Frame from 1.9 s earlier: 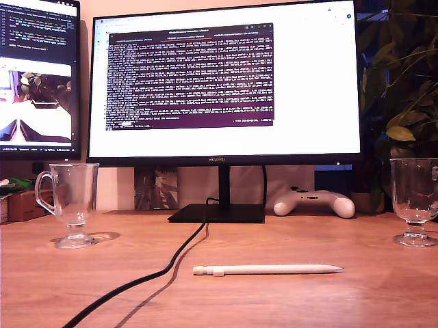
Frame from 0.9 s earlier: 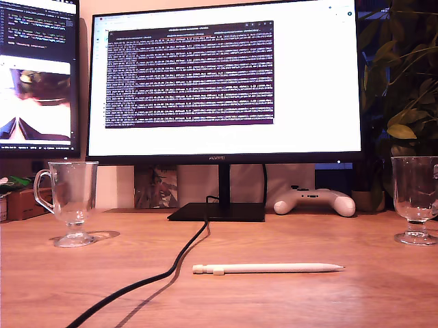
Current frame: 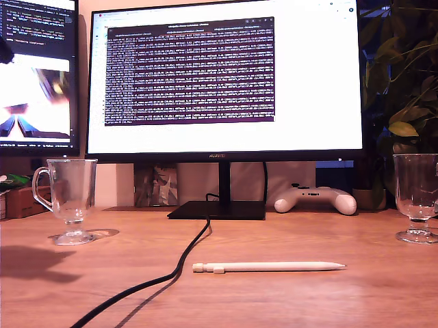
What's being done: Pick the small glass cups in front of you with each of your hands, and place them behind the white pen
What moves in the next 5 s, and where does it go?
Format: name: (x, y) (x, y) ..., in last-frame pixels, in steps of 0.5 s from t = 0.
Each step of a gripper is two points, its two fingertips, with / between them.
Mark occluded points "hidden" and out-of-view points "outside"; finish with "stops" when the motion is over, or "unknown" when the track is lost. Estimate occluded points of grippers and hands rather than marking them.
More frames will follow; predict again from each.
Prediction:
clear glass cup with handle: (419, 195) (419, 195) (419, 195) (419, 195) (419, 195) (419, 195) (419, 195) (419, 194) (418, 193) (413, 192) (409, 191)
left gripper: (7, 62)/(11, 60) (21, 72)/(25, 69) (31, 98)/(35, 96) (31, 109)/(38, 106) (32, 120)/(40, 117) (34, 119)/(42, 116) (36, 118)/(43, 115) (15, 92)/(22, 89) (13, 107)/(20, 106) (31, 115)/(37, 113) (25, 149)/(32, 149)
right gripper: outside outside outside outside (433, 159)/(437, 157) (433, 161)/(437, 160) (430, 177)/(437, 176) (429, 177)/(437, 177) (428, 178)/(437, 177) (426, 177)/(437, 176) (422, 176)/(431, 175)

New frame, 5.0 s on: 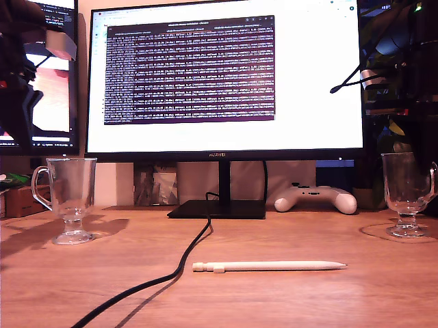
clear glass cup with handle: (70, 198) (71, 198) (72, 198) (74, 197) (77, 196) (81, 190) (107, 159) (162, 146) (201, 143) stops
clear glass cup with handle: (409, 191) (406, 191) (405, 191) (403, 191) (403, 191) (406, 183) (389, 147) (337, 139) (308, 138) (307, 140) (299, 141)
left gripper: (25, 150)/(31, 150) (32, 154)/(39, 154) (38, 167)/(45, 167) (44, 181)/(51, 180) (46, 183)/(53, 182) (51, 176)/(58, 174) (76, 146)/(82, 146) (134, 134)/(141, 134) (174, 130)/(183, 130) (175, 131)/(184, 132) (171, 130)/(180, 131)
right gripper: (422, 176)/(431, 175) (420, 175)/(428, 174) (418, 174)/(425, 174) (416, 174)/(423, 173) (417, 174)/(424, 173) (419, 164)/(425, 164) (400, 128)/(407, 126) (348, 117)/(361, 113) (319, 114)/(328, 110) (317, 115)/(327, 111) (310, 114)/(319, 111)

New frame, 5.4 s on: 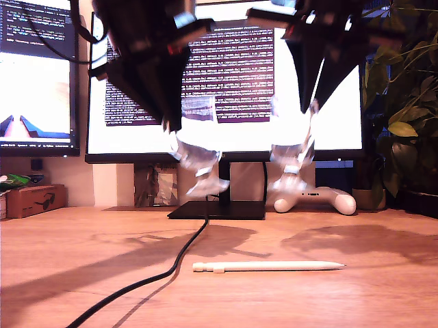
clear glass cup with handle: (198, 144) (210, 156) (208, 172) (204, 185) (205, 185) (206, 185) (207, 185) (209, 192) (211, 201) (215, 203) (220, 204)
clear glass cup with handle: (293, 141) (296, 163) (292, 174) (282, 177) (285, 191) (288, 199) (290, 202) stops
left gripper: (168, 130)/(177, 131) (182, 142)/(190, 143) (179, 156)/(189, 158) (173, 171)/(184, 173) (174, 171)/(185, 172) (175, 171)/(187, 172) (176, 171)/(187, 172) (177, 178)/(189, 180) (179, 187)/(191, 189) (184, 183)/(199, 185) (189, 177)/(209, 179)
right gripper: (304, 113)/(313, 111) (303, 133)/(314, 131) (299, 143)/(310, 141) (290, 147)/(301, 145) (293, 162)/(304, 159) (293, 170)/(307, 168) (290, 171)/(312, 170) (294, 132)/(320, 135) (301, 84)/(330, 92) (303, 74)/(334, 82) (305, 72)/(336, 81)

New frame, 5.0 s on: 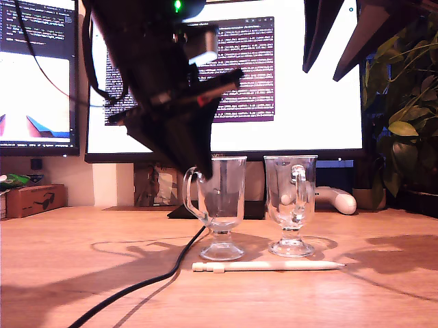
left gripper: (189, 177)/(209, 179) (168, 161)/(190, 163) (121, 123)/(129, 123) outside outside outside outside outside outside outside outside

